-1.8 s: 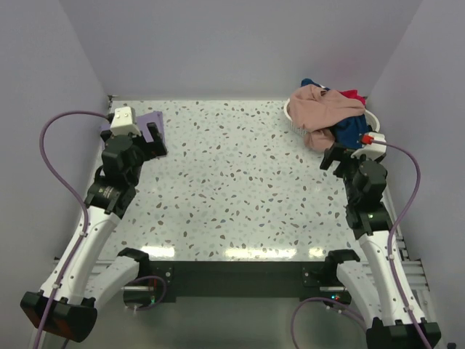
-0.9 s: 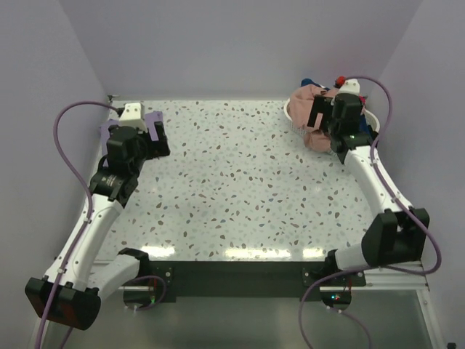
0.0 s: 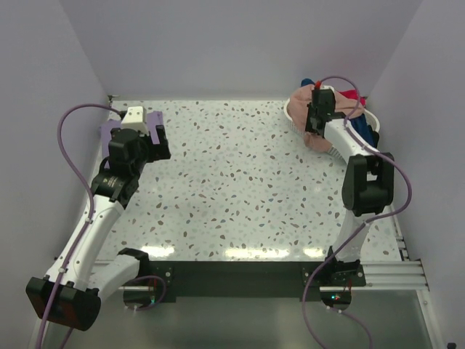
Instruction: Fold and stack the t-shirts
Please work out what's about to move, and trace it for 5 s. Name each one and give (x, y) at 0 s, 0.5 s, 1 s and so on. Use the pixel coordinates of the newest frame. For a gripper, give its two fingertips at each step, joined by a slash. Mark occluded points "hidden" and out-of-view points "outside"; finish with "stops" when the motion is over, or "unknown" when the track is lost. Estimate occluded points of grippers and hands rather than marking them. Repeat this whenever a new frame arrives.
pink t-shirt: (320, 114) (316, 113) (291, 120) (252, 159) (236, 185) (238, 189) (239, 193) (245, 193) (253, 192) (260, 191) (261, 191)
robot's left gripper: (139, 142)/(167, 141) (139, 142)/(167, 141) (138, 142)/(166, 140) (137, 143)/(165, 141) (160, 157)/(187, 157) (152, 170)/(178, 166) (148, 175)/(173, 169) (174, 185)/(197, 183) (198, 192)/(218, 191) (202, 192)/(221, 192) (207, 185)/(224, 185)
robot's right gripper: (311, 127)/(316, 127) (317, 101)/(318, 101) (302, 68)/(303, 68) (256, 100)/(257, 99) (282, 164)/(306, 161) (215, 180)/(234, 168) (203, 194)/(212, 186) (242, 159)/(242, 159) (286, 174)/(287, 174) (297, 169)/(298, 169) (299, 169)/(299, 169)

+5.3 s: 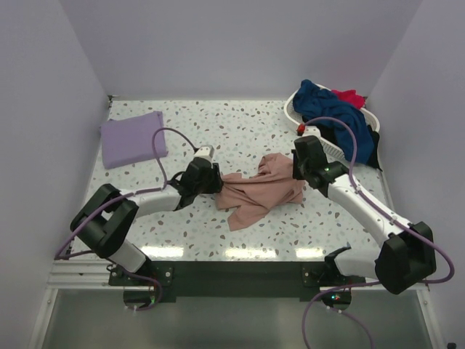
pink t-shirt: (261, 190) (257, 179) (261, 177) (269, 187) (271, 189) (271, 189) (263, 189) (250, 189) (236, 189) stops
robot's left gripper: (213, 182)/(223, 182) (211, 166)/(211, 166) (186, 150)/(208, 153) (199, 176)/(217, 177) (211, 184)/(227, 184) (218, 183)/(226, 183) (218, 174)/(218, 174) (164, 148)/(164, 148) (156, 161)/(156, 161) (158, 163)/(158, 163) (159, 163)/(159, 163)
robot's right gripper: (298, 169)/(299, 169) (303, 158)/(303, 158) (325, 137)/(326, 137) (315, 163)/(316, 163) (313, 164)/(314, 164) (313, 165)/(314, 165) (314, 164)/(315, 164) (288, 179)/(291, 179) (272, 195)/(288, 191) (246, 186)/(259, 182) (254, 192)/(255, 191)

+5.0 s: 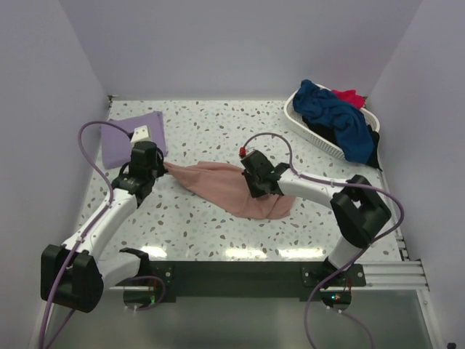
robot's right gripper: (254, 192)/(255, 191) (296, 172)/(297, 172) (281, 179)/(297, 176) (262, 176)/(274, 173) (268, 186)/(270, 186) (261, 201)/(261, 201) (268, 199)/(282, 194) (276, 181)/(289, 179) (275, 182)/(285, 181) (283, 184)/(284, 184) (287, 184)/(287, 184)

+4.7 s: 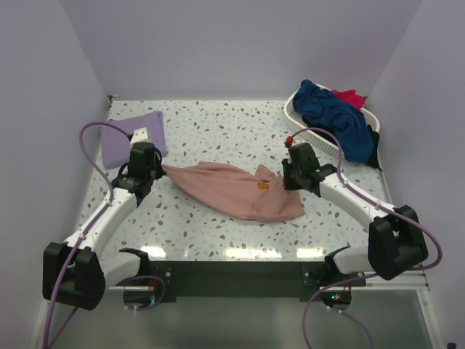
pink t-shirt: (240, 191) (241, 191) (243, 188) (243, 185) (240, 168) (241, 149) (251, 169) (248, 178) (234, 106) (241, 148) (248, 189)
robot's left gripper: (157, 166)/(157, 166) (157, 166)/(157, 166) (156, 164)/(156, 164) (154, 163)/(154, 163) (150, 125)/(150, 125) (130, 91)/(130, 91) (123, 84)/(123, 84) (162, 105)/(162, 105) (143, 68)/(143, 68) (59, 68)/(59, 68) (114, 93)/(114, 93)
robot's right gripper: (284, 184)/(288, 184) (289, 185)/(289, 185) (302, 164)/(302, 164) (300, 175)/(300, 175) (324, 113)/(324, 113) (389, 82)/(389, 82) (448, 72)/(448, 72) (305, 61)/(306, 61) (342, 29)/(342, 29) outside (399, 22)/(399, 22)

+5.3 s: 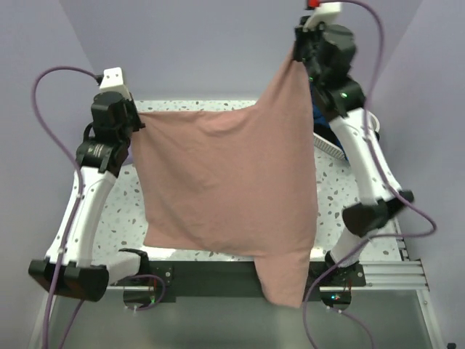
pink t-shirt: (237, 179) (230, 172) (230, 173) (230, 173) (230, 173) (231, 170) (232, 165) stops
robot's left gripper: (132, 111)/(132, 111) (101, 115)/(127, 103) (124, 158)/(148, 148) (151, 168)/(173, 160) (161, 177)/(182, 170) (166, 169)/(186, 162) (171, 156)/(190, 150) (132, 168)/(153, 153) (134, 209)/(148, 187) (143, 221)/(153, 203) (149, 214)/(151, 208)
robot's right gripper: (299, 29)/(299, 29) (257, 89)/(282, 83) (264, 121)/(288, 117) (259, 156)/(281, 152) (259, 165)/(280, 161) (261, 165)/(282, 162) (265, 155)/(286, 153) (264, 152)/(285, 150) (267, 153)/(289, 153) (275, 157)/(296, 158) (277, 158)/(298, 159)

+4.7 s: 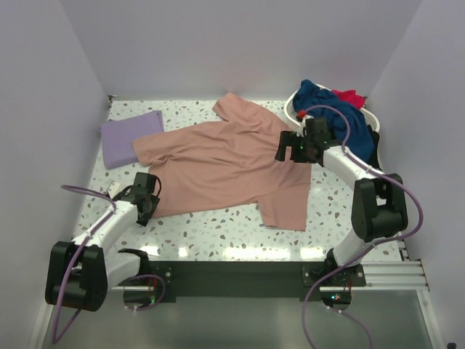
robot's left gripper: (145, 218)/(152, 205) (152, 211)/(152, 211) (151, 199)/(151, 199) (150, 189)/(150, 189) (151, 182)/(151, 182) (150, 182)/(150, 182) (148, 181)/(148, 181) (141, 179)/(141, 179) (134, 183)/(134, 183) (153, 193)/(153, 193) (147, 186)/(147, 186)
robot's right gripper: (276, 157)/(297, 159) (278, 159)/(299, 161) (289, 179)/(311, 180) (288, 209)/(310, 212) (290, 221)/(309, 225) (296, 224)/(306, 226) (302, 211)/(302, 211) (316, 196)/(317, 196) (325, 202)/(325, 202) (305, 184)/(305, 184) (293, 168)/(293, 168)

